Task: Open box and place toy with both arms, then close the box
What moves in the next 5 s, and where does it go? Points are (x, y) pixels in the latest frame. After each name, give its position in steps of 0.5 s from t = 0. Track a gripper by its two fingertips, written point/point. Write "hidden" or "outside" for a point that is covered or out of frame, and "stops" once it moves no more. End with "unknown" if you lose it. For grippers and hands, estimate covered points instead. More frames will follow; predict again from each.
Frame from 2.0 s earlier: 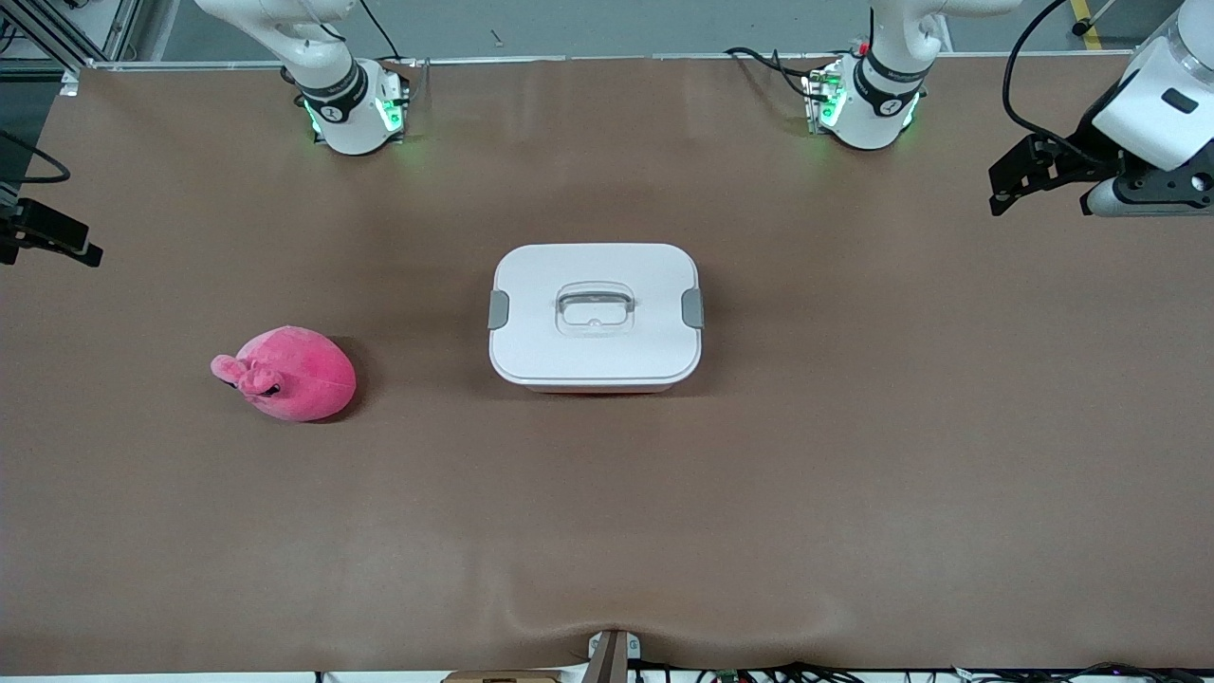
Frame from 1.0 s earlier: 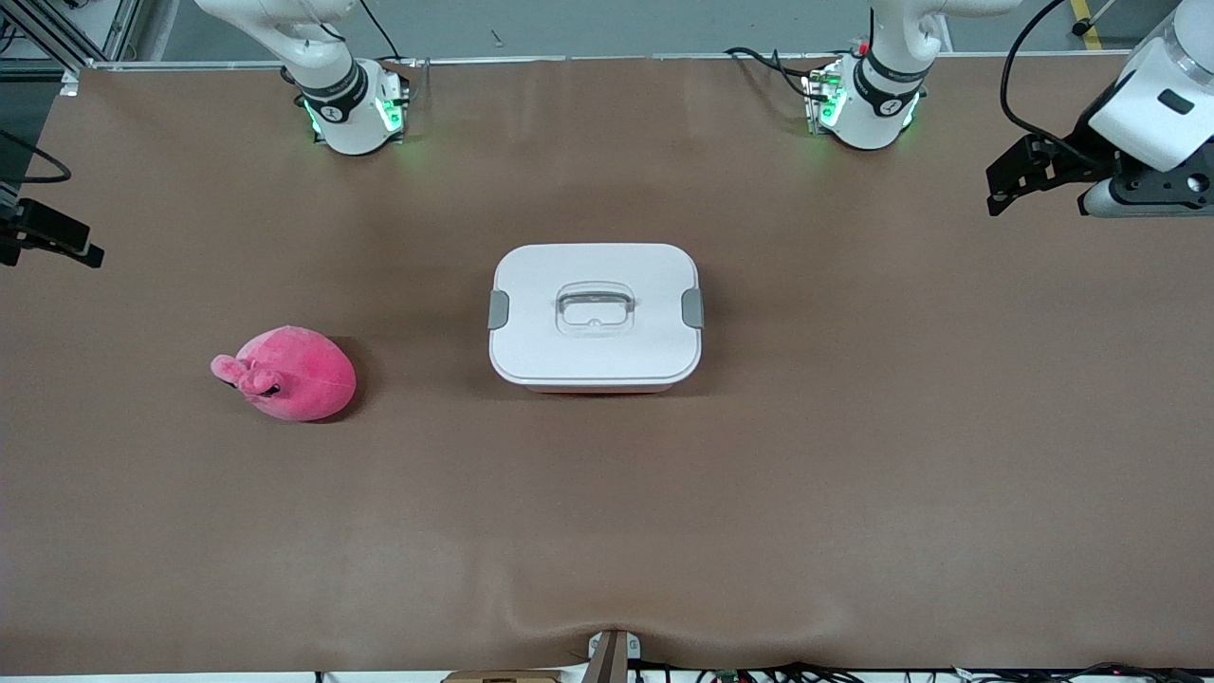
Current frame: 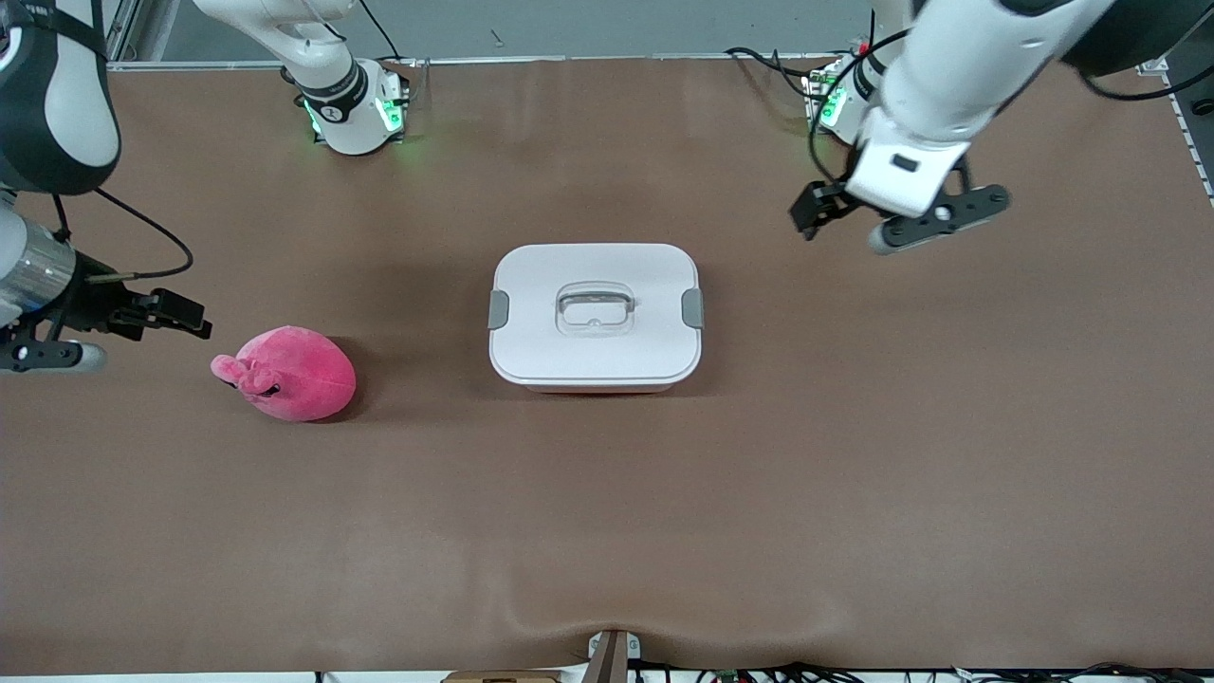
pink plush toy: (288, 374) (288, 374) (289, 374) (290, 374) (285, 367) (279, 359) (273, 351) (275, 347) (290, 340) (317, 331) (351, 317)
robot's left gripper: (806, 234)/(874, 211) (704, 257)/(753, 217) (626, 277)/(655, 230) (594, 295)/(607, 248) (588, 308)/(592, 267) (589, 310)/(591, 275) (590, 306)/(592, 285) (592, 302)/(592, 294) stops
robot's right gripper: (144, 334)/(207, 332) (197, 367)/(255, 365) (215, 365)/(271, 363) (237, 376)/(269, 376) (250, 381)/(254, 381) (237, 366)/(241, 366) (219, 345)/(223, 343) (229, 327)/(233, 325) (238, 311)/(242, 309) (274, 301)/(278, 298) (307, 282)/(310, 278)

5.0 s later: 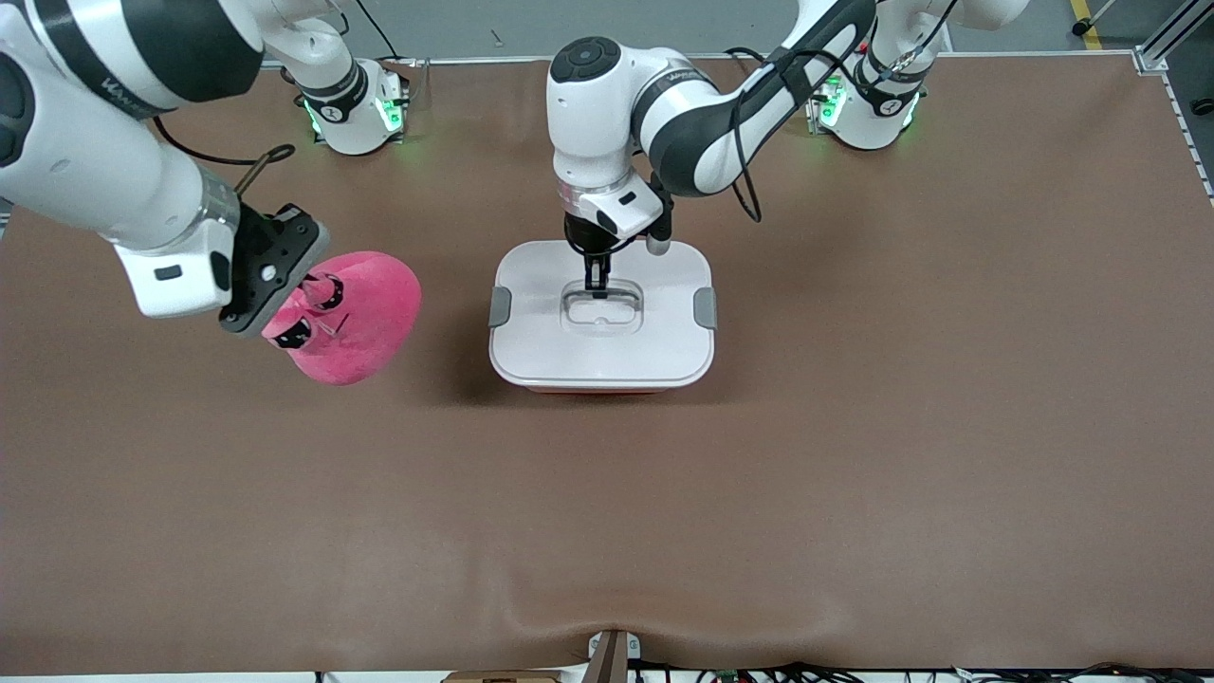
pink plush toy: (351, 317) (382, 329) (479, 285) (497, 295) (516, 306) (533, 314) (556, 318) (616, 324) (616, 324) (616, 324) hidden
white box lid with grey handle: (603, 313) (643, 317) (725, 322) (767, 305) (810, 288) (840, 272) (838, 263) (824, 261) (765, 261) (694, 285) (639, 299)
robot's left gripper: (599, 297)/(599, 293) (642, 301)/(642, 298) (729, 307)/(730, 303) (810, 290)/(812, 285) (840, 279)/(843, 275) (859, 268)/(862, 265) (857, 261)/(860, 257) (852, 258)/(855, 254) (773, 255)/(776, 251) (699, 277)/(701, 273) (638, 293)/(638, 289)
robot's right gripper: (308, 282)/(311, 278) (350, 283)/(351, 279) (460, 243)/(460, 238) (534, 252)/(533, 248) (533, 260)/(532, 256) (529, 270)/(529, 267) (530, 286)/(525, 263) (495, 318)/(487, 258) (351, 330)/(381, 266) (211, 329)/(270, 275) (63, 308)/(139, 283)

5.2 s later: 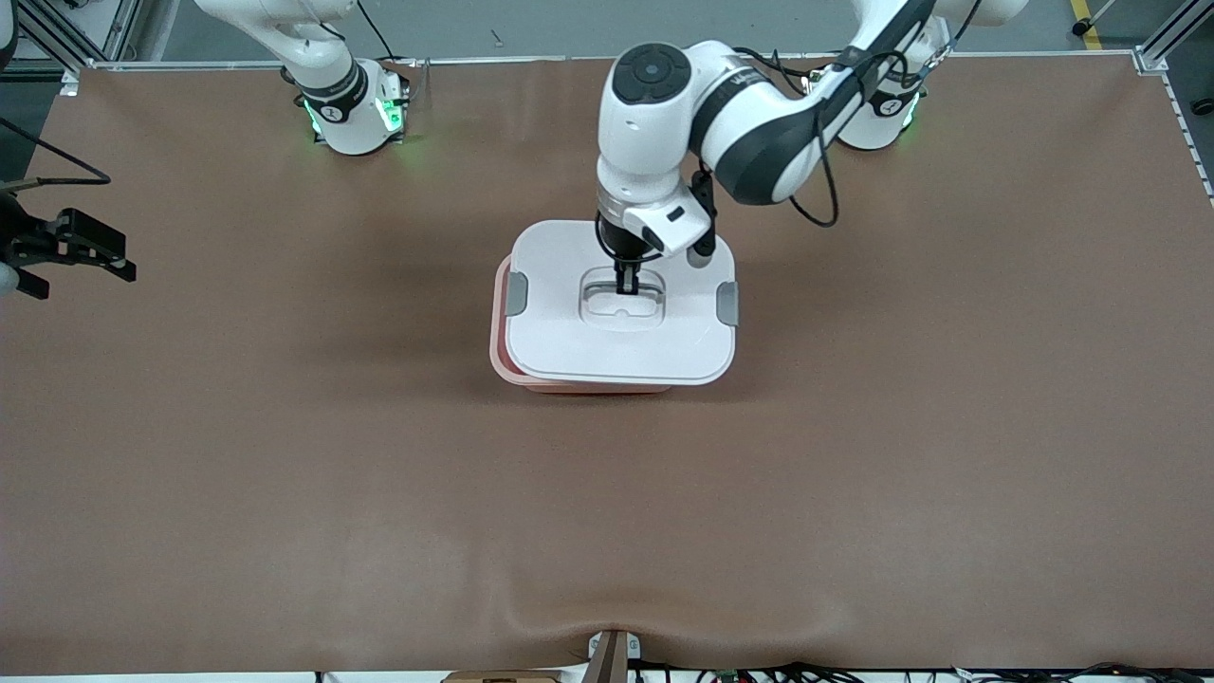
white box lid with grey handle: (620, 302) (610, 309) (599, 315) stops
robot's left gripper: (621, 290)/(621, 286) (609, 294)/(608, 291) (595, 299)/(595, 296) (588, 294)/(588, 290) (590, 296)/(590, 293) (590, 297)/(590, 294) (592, 299)/(592, 296) (591, 299)/(591, 295) (592, 301)/(593, 297) (601, 314)/(603, 291) (639, 311)/(647, 260)
robot's right gripper: (50, 291)/(130, 274) (51, 279)/(126, 278) (47, 277)/(122, 277) (46, 264)/(122, 264) stops

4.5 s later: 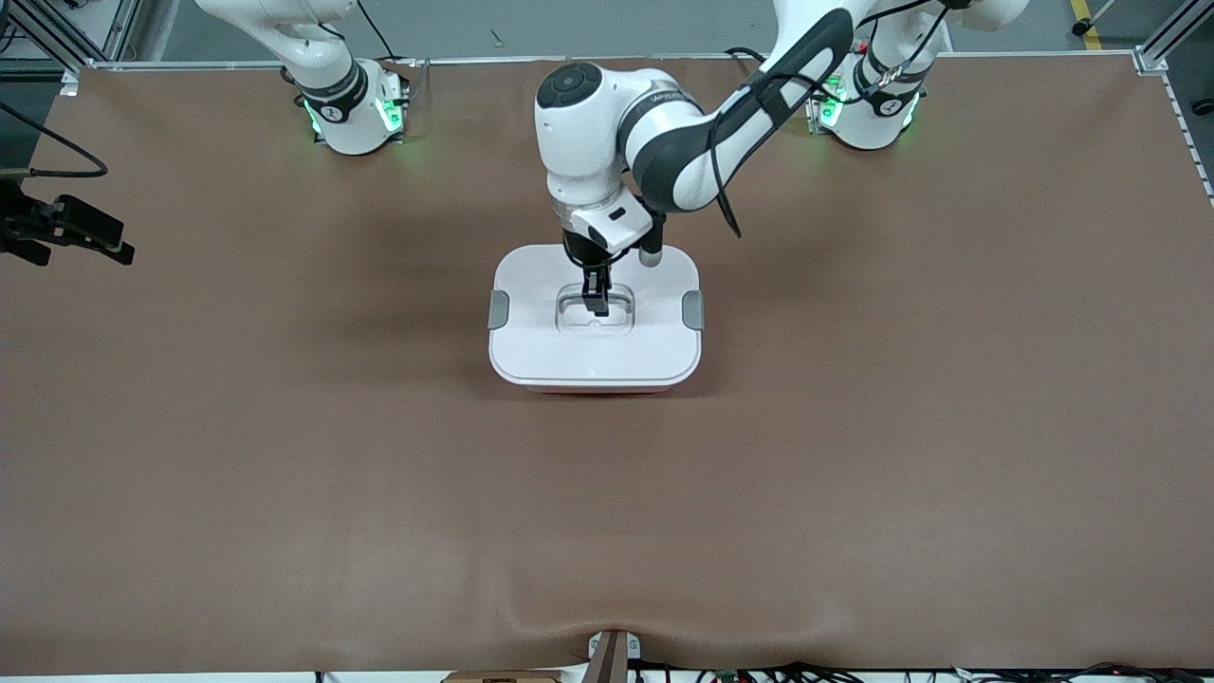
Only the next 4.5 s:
robot's left gripper: (601, 315)/(603, 290) (641, 311)/(650, 259) (737, 330)/(760, 275) (896, 370)/(940, 321) (983, 343)/(1052, 317) (1019, 319)/(1101, 306) (1049, 267)/(1142, 260) (1038, 220)/(1127, 218) (1013, 212)/(1100, 213) (1016, 212)/(1103, 213)
robot's right gripper: (51, 259)/(128, 257) (50, 258)/(127, 257) (38, 256)/(117, 255) (38, 256)/(117, 255) (42, 257)/(121, 255) (45, 261)/(123, 258) (43, 260)/(120, 258) (35, 256)/(111, 255) (33, 254)/(109, 253) (20, 253)/(98, 253)

